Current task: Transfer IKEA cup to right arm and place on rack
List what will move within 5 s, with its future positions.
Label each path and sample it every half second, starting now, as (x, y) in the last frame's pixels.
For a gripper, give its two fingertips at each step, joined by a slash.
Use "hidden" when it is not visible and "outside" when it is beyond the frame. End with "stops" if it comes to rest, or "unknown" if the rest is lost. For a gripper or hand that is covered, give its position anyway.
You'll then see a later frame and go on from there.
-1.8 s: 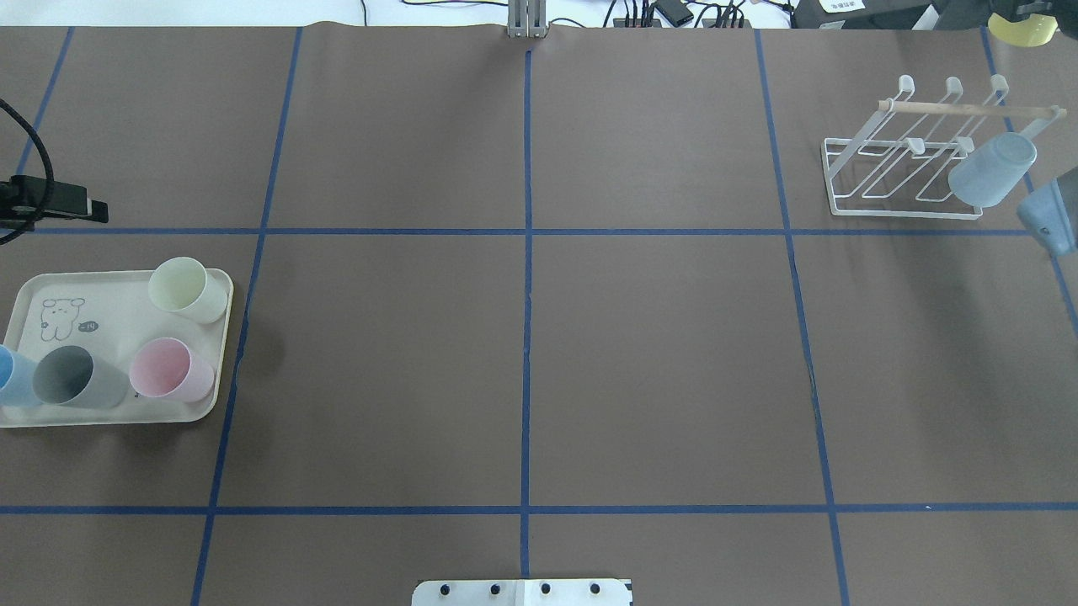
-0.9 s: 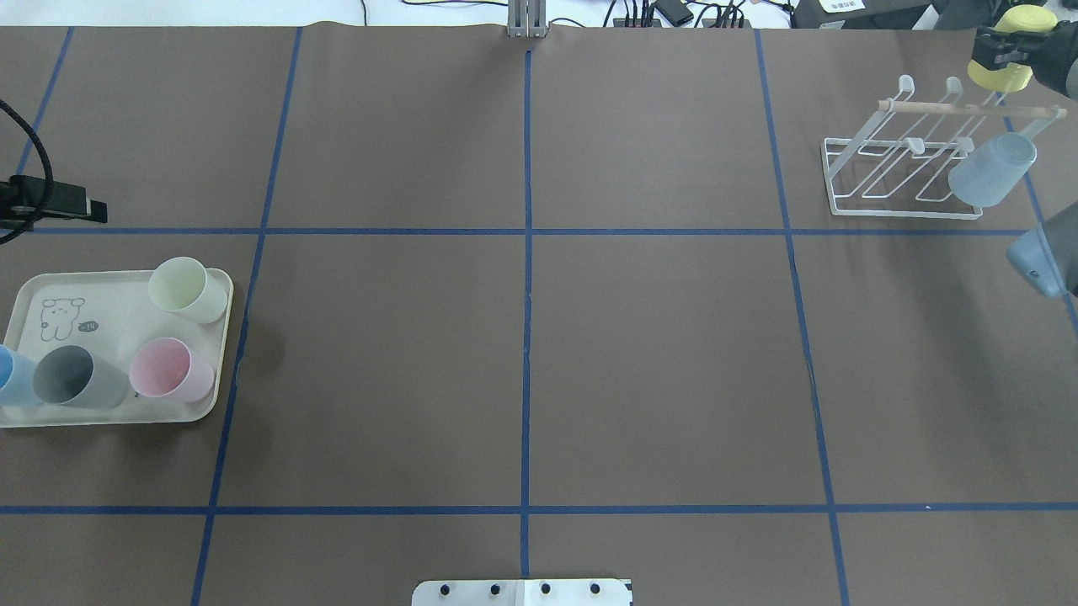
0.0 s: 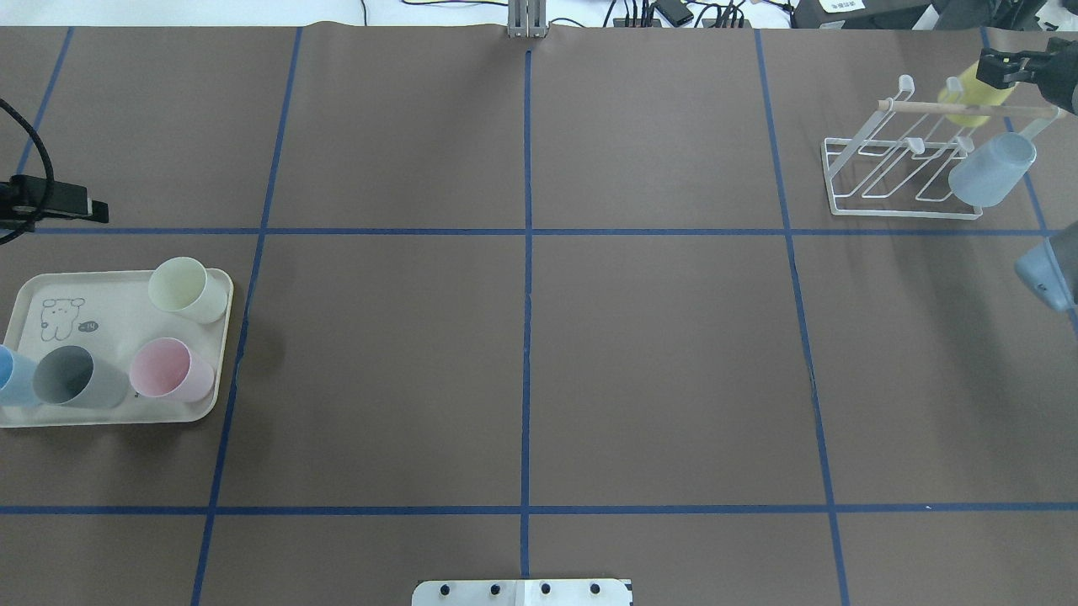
white cup: (189, 290) (189, 290) (189, 290) (189, 290) (189, 290) (189, 290) (178, 285) (128, 233) (127, 118) (186, 77) (256, 59)
robot's left gripper: (36, 221)/(103, 214) (38, 225)/(106, 218) (59, 244)/(124, 239) (92, 255)/(154, 250) (130, 275)/(187, 273) (153, 288)/(187, 287) (158, 290)/(160, 290) (84, 241)/(86, 241) (87, 132)/(89, 131) (158, 93)/(160, 91) (251, 96)/(252, 94)
robot's right gripper: (986, 55)/(1043, 46) (982, 35)/(1052, 24) outside outside outside outside outside outside outside/(825, 18) (682, 16)/(717, 66) (589, 32)/(622, 94)

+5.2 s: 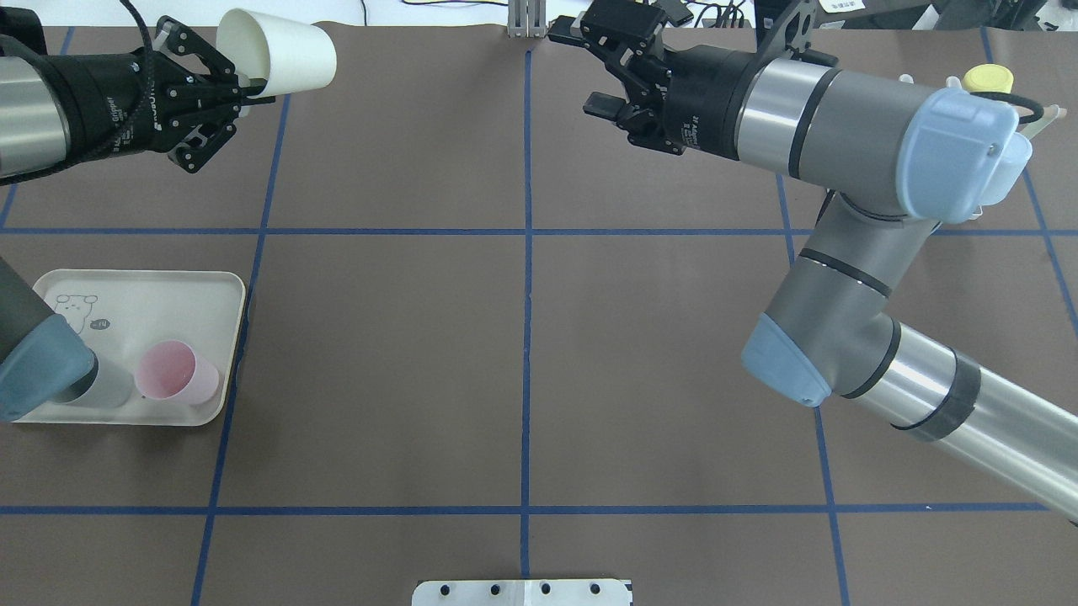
white cup: (276, 52) (295, 44) (322, 69) (373, 101) (398, 117) (412, 130) (423, 142) (421, 144) (414, 141) (458, 73) (583, 19)
robot's left gripper: (270, 90)/(270, 88) (297, 79)/(296, 76) (336, 119)/(335, 116) (389, 143)/(387, 140) (416, 156)/(414, 154) (427, 169)/(426, 166) (437, 181)/(435, 179) (441, 186)/(439, 183) (445, 219)/(404, 153) (380, 254)/(323, 164) (298, 292)/(255, 211)
robot's right gripper: (556, 33)/(588, 101) (481, 50)/(511, 124) (447, 61)/(475, 137) (435, 72)/(464, 147) (428, 82)/(457, 155) (422, 77)/(452, 150) (422, 77)/(452, 149) (416, 80)/(440, 136) (418, 69)/(440, 123) (458, 1)/(478, 61) outside/(606, 1)

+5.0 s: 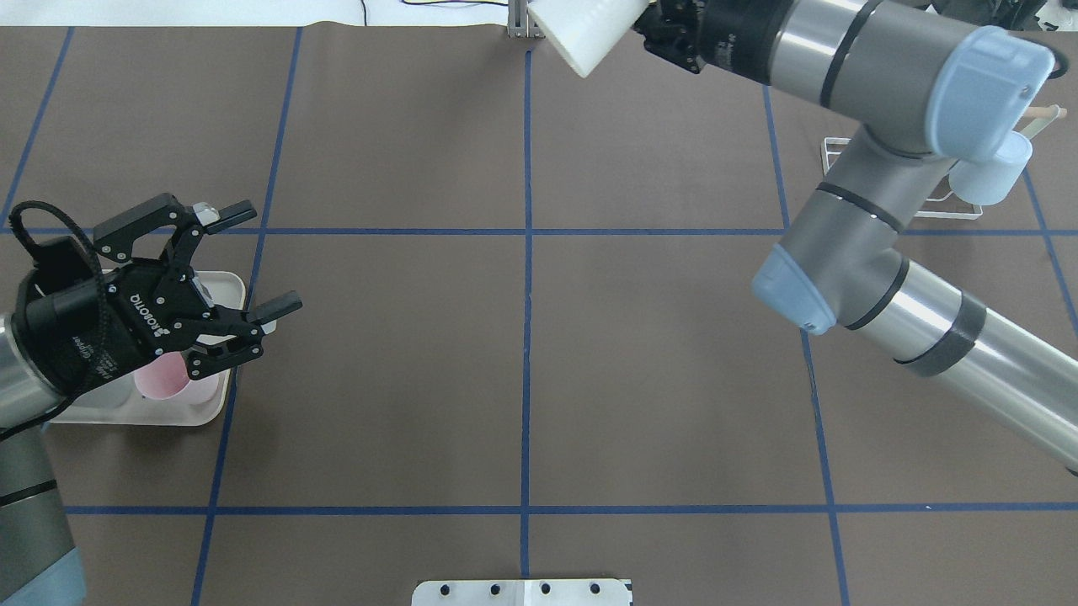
white cup: (588, 17) (770, 32) (910, 49) (991, 76) (993, 109) (970, 122) (960, 125) (968, 123) (977, 115) stops
robot's left gripper: (295, 292)/(253, 212) (166, 274)/(150, 213) (75, 274)/(78, 231) (5, 278)/(20, 248) stops
robot's right gripper: outside/(613, 1) outside/(793, 8) (912, 1)/(954, 11) (980, 39)/(1032, 40) (971, 74)/(1022, 74) (940, 92)/(990, 91) (934, 94)/(984, 91) (941, 97)/(992, 92) (954, 83)/(1006, 79) stops

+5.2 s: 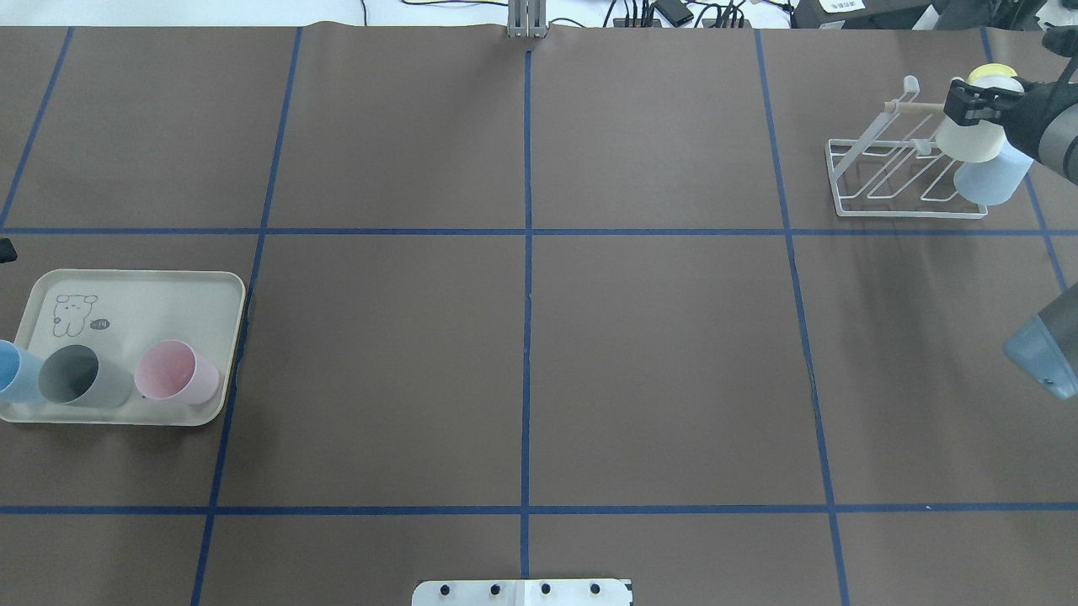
white cup: (979, 120) (975, 122) (973, 124) (972, 127) (975, 128) (984, 127) (986, 128) (981, 133) (979, 134) (976, 139) (964, 151)
robot's right gripper: (955, 88)/(1006, 85) (949, 91)/(1000, 88) (944, 92)/(994, 89) (946, 97)/(996, 94) (949, 98)/(999, 95) (960, 96)/(1011, 93) (962, 97)/(1013, 95) (957, 102)/(1007, 100) (956, 103)/(1006, 102) (954, 109)/(1003, 108) (946, 109)/(1006, 107)

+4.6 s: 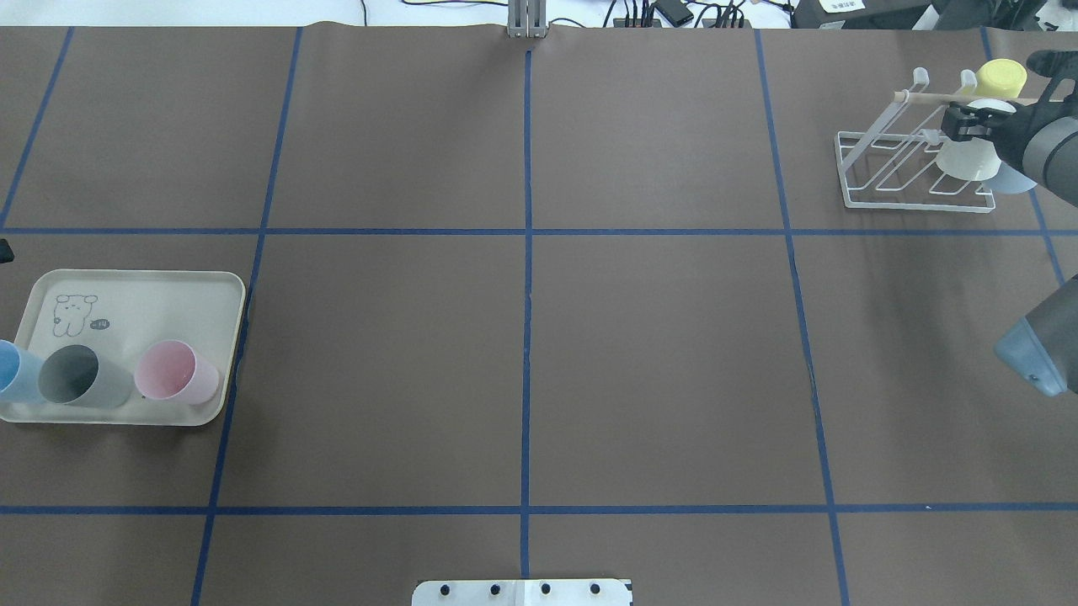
white cup: (975, 140) (962, 153) (954, 158) stops
robot's left gripper: outside/(11, 250) outside/(11, 251) outside/(11, 256) outside outside outside outside outside outside stops
robot's right gripper: (954, 110)/(1003, 109) (943, 108)/(1007, 106) (941, 90)/(1010, 88) (966, 56)/(1034, 58) (934, 61)/(995, 70) (903, 57)/(957, 76) (891, 65)/(944, 84) stops

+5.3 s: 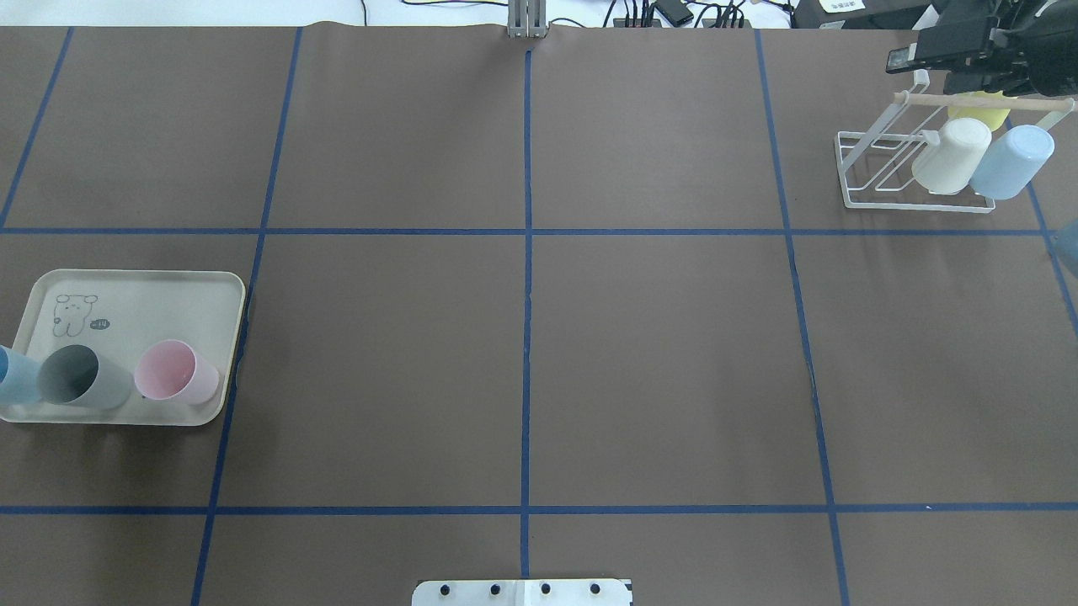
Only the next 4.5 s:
light blue cup: (5, 372) (0, 347) hidden hidden (78, 1) (211, 0) (269, 0) (327, 9) (405, 43) (451, 75)
robot's left gripper: outside outside outside outside (39, 4)/(40, 2) (221, 5)/(221, 2) (264, 6)/(263, 3) (332, 46)/(330, 43) (419, 89)/(417, 86) (463, 127)/(461, 124)
robot's right gripper: (888, 65)/(941, 84) (884, 59)/(938, 78) (875, 51)/(928, 70) (822, 19)/(874, 45) outside/(802, 5) outside/(684, 18) outside/(562, 67) outside/(504, 86) (471, 13)/(490, 99) (471, 22)/(489, 106)

